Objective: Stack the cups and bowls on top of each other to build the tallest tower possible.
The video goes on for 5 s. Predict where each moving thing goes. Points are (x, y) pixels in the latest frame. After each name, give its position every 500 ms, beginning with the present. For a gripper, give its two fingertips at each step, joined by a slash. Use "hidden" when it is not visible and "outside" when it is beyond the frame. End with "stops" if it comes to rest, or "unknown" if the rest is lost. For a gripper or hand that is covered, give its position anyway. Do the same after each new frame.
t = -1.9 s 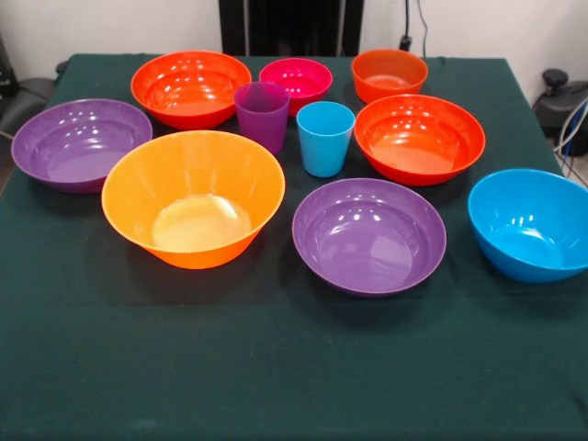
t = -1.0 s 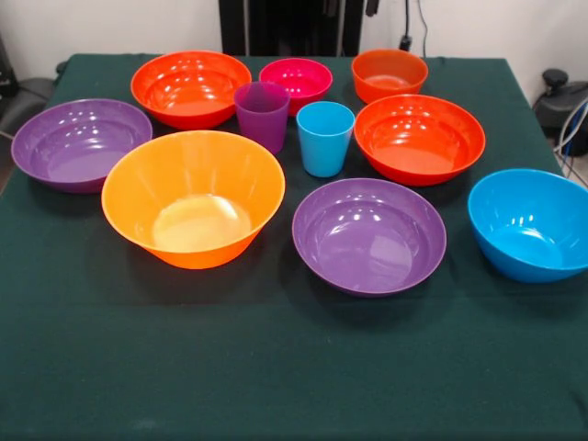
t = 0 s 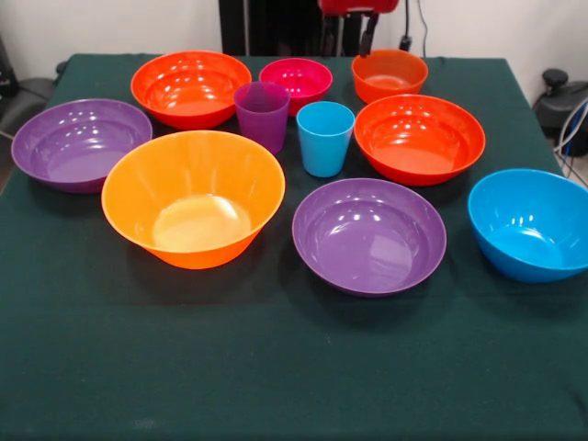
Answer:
purple cup: (262, 118) (262, 118) (262, 118) (261, 119) (263, 126) (274, 155) stops
gripper: (363, 58)/(335, 59) (344, 81)/(317, 83) (310, 95)/(283, 97) (297, 103)/(270, 104) (296, 99)/(268, 100) (296, 82)/(264, 81) (295, 68)/(263, 66) (311, 63)/(277, 62) (345, 62)/(313, 63) (348, 72)/(315, 73) (347, 84)/(314, 85)

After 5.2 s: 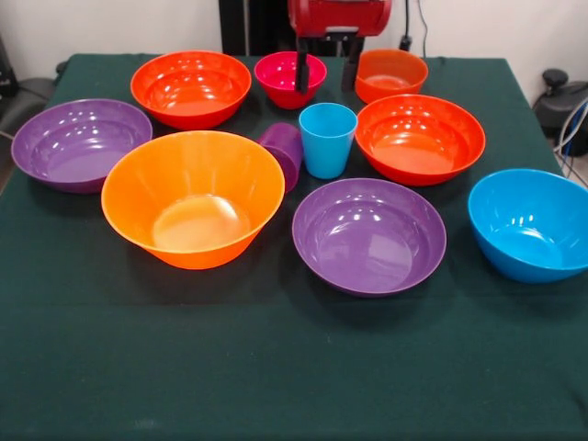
gripper: (346, 90)/(313, 91) (333, 99)/(299, 100) (316, 101)/(281, 101) (321, 103)/(286, 104) (325, 112)/(291, 114) (325, 120)/(292, 122) (328, 127)/(296, 130) (323, 134)/(305, 136) (314, 136)/(314, 136) stops

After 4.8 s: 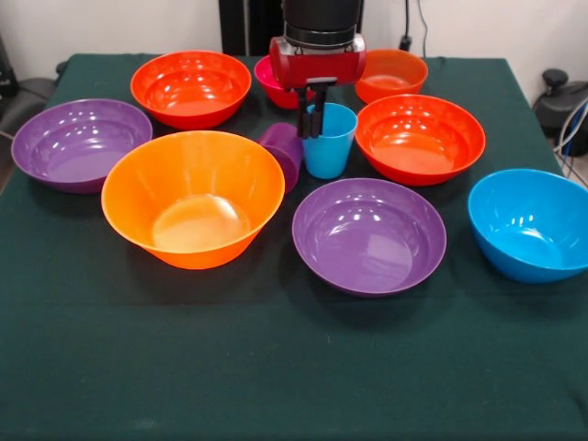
blue cup: (327, 140) (327, 140) (327, 140) (327, 140) (327, 140) (331, 140) (338, 139) (341, 135) (334, 117) (322, 74) (334, 48)
purple cup: (277, 158) (277, 158) (277, 158) (277, 158) (277, 158) (279, 161) (287, 163) (290, 163) (286, 162) (287, 162) (295, 161)
wide red-orange bowl: (419, 140) (419, 140) (419, 140) (419, 140) (419, 140) (420, 139) (427, 139) (432, 138) stops
gripper: (315, 136)/(315, 136) (323, 135)/(307, 136) (330, 133)/(298, 136) (326, 125)/(295, 128) (319, 122)/(289, 125) (323, 129)/(295, 133) (328, 134)/(312, 137) (321, 137)/(320, 137) (321, 131)/(321, 131) (298, 66)/(298, 66) (321, 43)/(321, 43)

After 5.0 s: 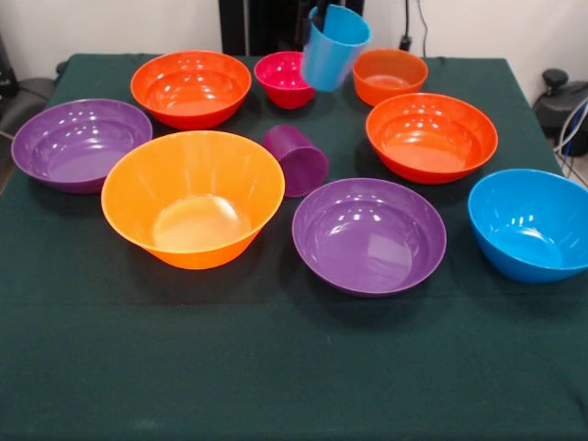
blue cup: (334, 48) (396, 94) (447, 169) (487, 226) (500, 279) (476, 326) (436, 362) (434, 382) (450, 386) (414, 385) (369, 377)
purple cup: (295, 161) (311, 157) (313, 156) (309, 157) (305, 158) (306, 158) (306, 158) (306, 158) (306, 158) hidden hidden
gripper: (316, 42)/(316, 42) (366, 80)/(366, 80) (410, 159)/(410, 159) (457, 225)/(457, 225) (471, 277)/(471, 277) (447, 324)/(447, 324) (397, 364)/(397, 364) (382, 382)/(382, 382) (428, 394)/(428, 394) (390, 395)/(390, 395) (341, 392)/(341, 392)

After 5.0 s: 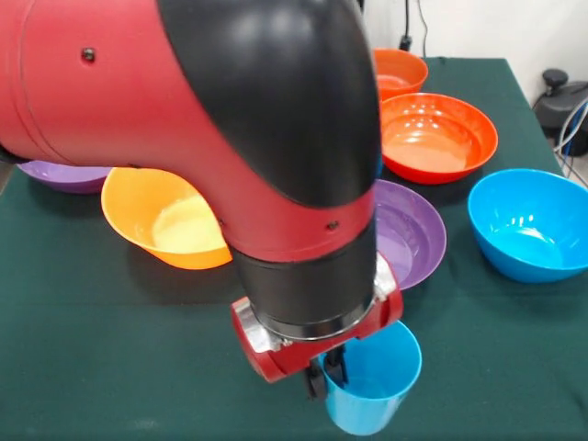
blue cup: (369, 377) (351, 343) (322, 301) (285, 311) (276, 322) (295, 324) (317, 328) (325, 331) stops
gripper: (336, 389)/(336, 389) (320, 357)/(320, 357) (296, 316)/(296, 316) (258, 325)/(258, 325) (248, 336)/(248, 336) (272, 338)/(272, 338) (305, 341)/(305, 341) (304, 350)/(304, 350) (307, 355)/(307, 355) (307, 355)/(302, 358) (320, 352)/(284, 375)

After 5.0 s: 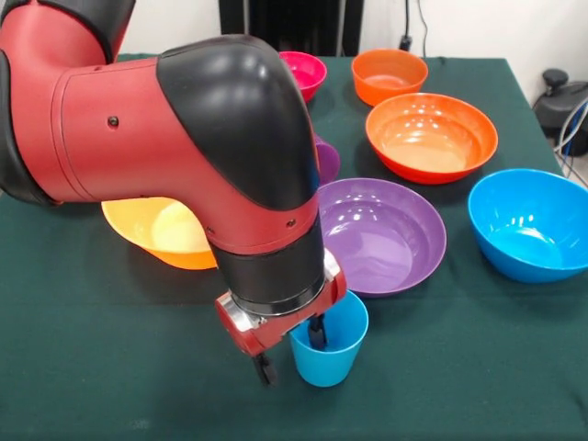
gripper: (320, 351)/(284, 375) (304, 353)/(268, 376) (312, 336)/(275, 360) (325, 307)/(287, 332) (350, 236)/(312, 263) (340, 118)/(305, 141) (312, 74)/(283, 90) (309, 65)/(285, 78) (239, 50)/(213, 59) (202, 34)/(177, 42) (226, 19)/(204, 26)

